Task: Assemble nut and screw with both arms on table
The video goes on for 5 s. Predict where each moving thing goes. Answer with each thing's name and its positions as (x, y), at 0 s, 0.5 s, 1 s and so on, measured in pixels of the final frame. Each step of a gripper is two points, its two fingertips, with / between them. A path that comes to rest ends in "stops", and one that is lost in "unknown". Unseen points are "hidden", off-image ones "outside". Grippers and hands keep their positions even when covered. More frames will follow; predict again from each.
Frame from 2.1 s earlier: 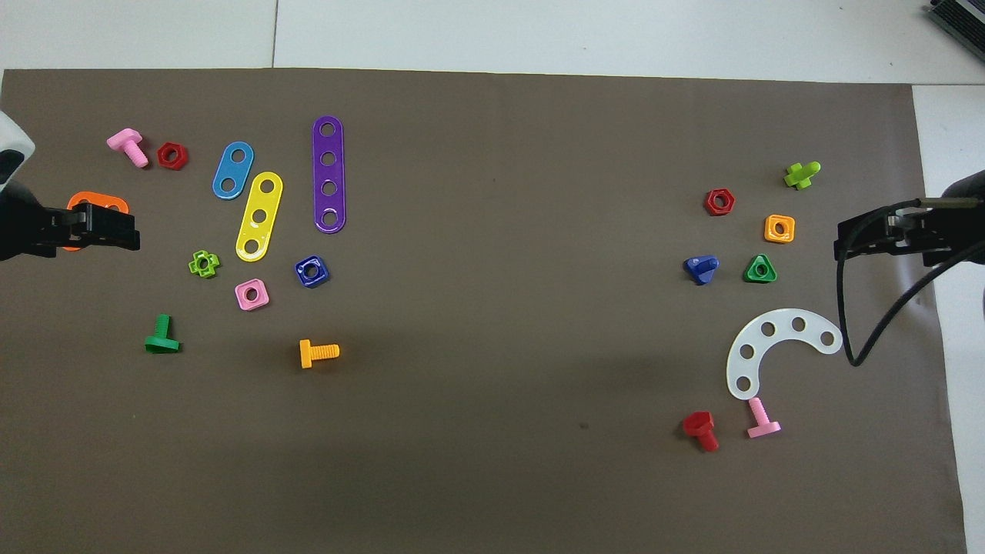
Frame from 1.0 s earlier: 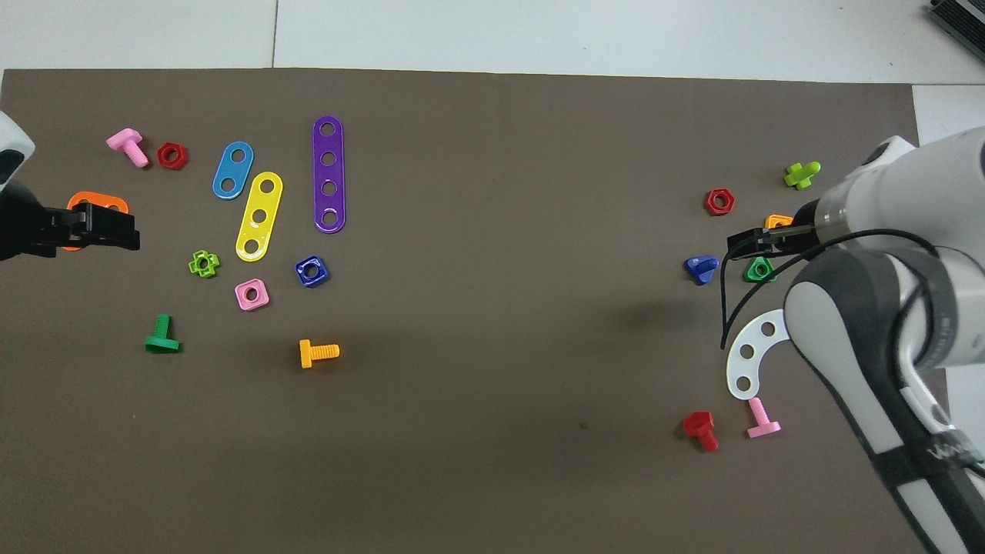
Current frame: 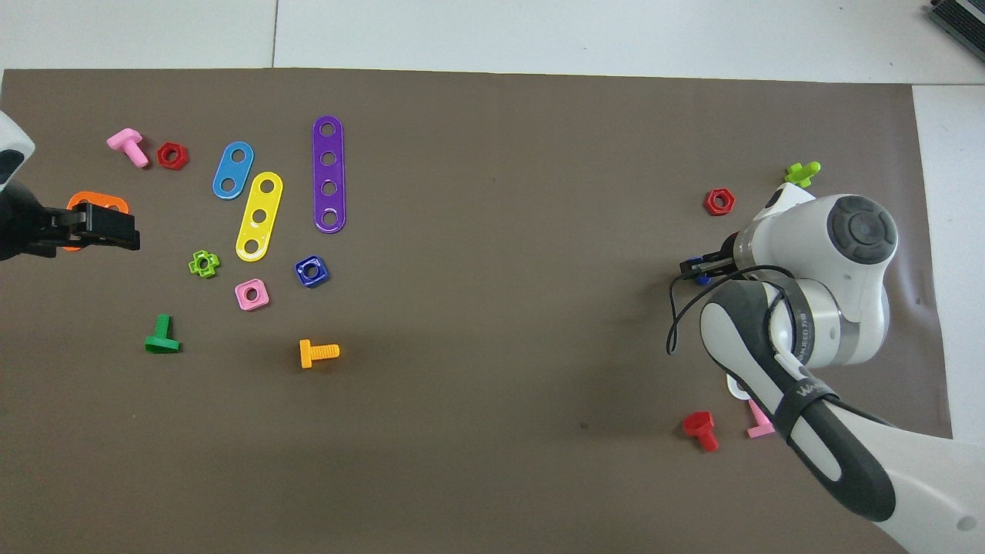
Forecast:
blue screw: (700, 268) (700, 268) (700, 268) (700, 268) (697, 266) (635, 243) (532, 268) hidden hidden hidden (466, 271)
robot's left gripper: (129, 239)/(49, 247) (129, 239)/(49, 247) (129, 239)/(49, 247) (129, 239)/(49, 247) (129, 239)/(49, 247) (128, 238)/(48, 246) (131, 241)/(51, 249) (168, 246)/(93, 254) (242, 228)/(179, 247) (294, 229)/(243, 256) (317, 241)/(277, 266)
robot's right gripper: (725, 261)/(688, 269) (715, 267)/(693, 272) (713, 267)/(696, 271) (710, 266)/(699, 268) (713, 257)/(702, 258) (638, 235)/(625, 233) (526, 256)/(513, 255) (458, 278)/(446, 277) (472, 270)/(461, 269) (496, 263)/(451, 258) (631, 219)/(567, 197)

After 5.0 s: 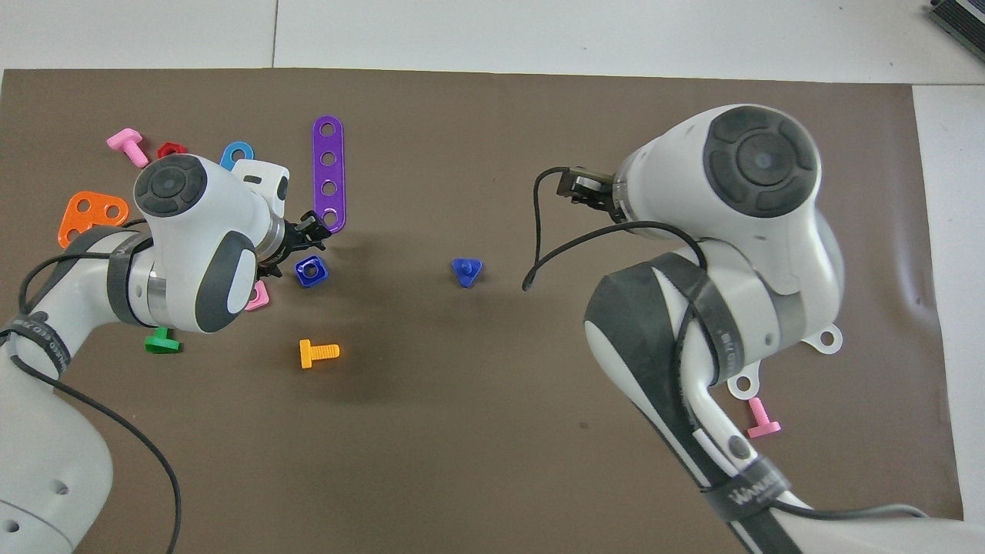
blue square nut: (311, 271) (311, 271) (313, 271) (317, 261) (353, 233) (426, 234) hidden hidden hidden hidden hidden
robot's left gripper: (317, 242)/(277, 267) (327, 255)/(292, 276) (330, 264)/(303, 280) (318, 257)/(295, 270) (363, 224)/(338, 235) (443, 234)/(416, 242) (467, 248)/(440, 254) (475, 257)/(448, 264) (478, 258)/(451, 264) (477, 262)/(451, 268) (478, 267)/(452, 272)
robot's right gripper: (641, 218)/(577, 196) (801, 250)/(726, 235) (917, 265)/(837, 256) (939, 275)/(854, 267) (932, 263)/(847, 257) stops

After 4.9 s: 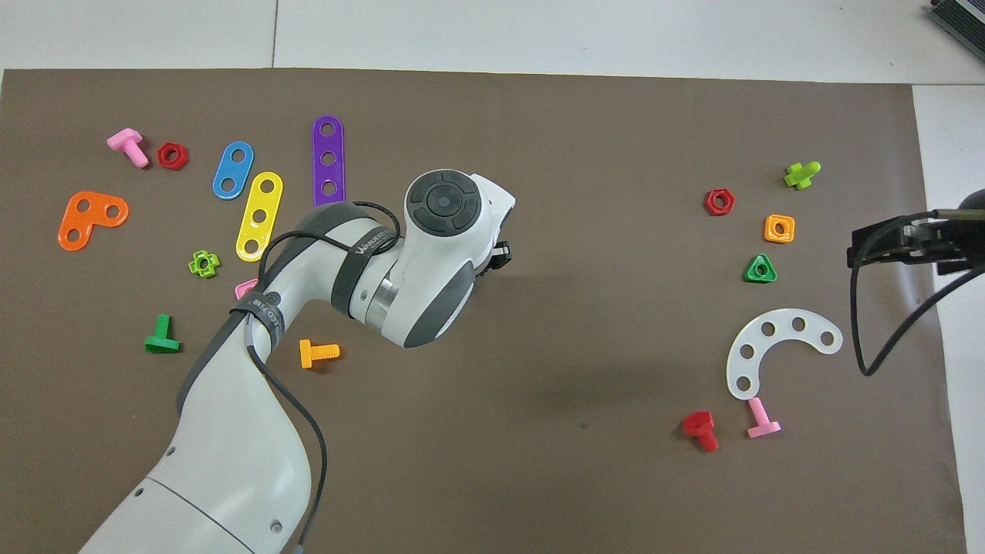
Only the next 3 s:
robot's left gripper: (477, 267)/(451, 273) (489, 262)/(447, 271) (469, 232)/(415, 247) (280, 193)/(211, 211) (136, 211)/(57, 223) (128, 215)/(42, 225) (128, 219)/(43, 220)

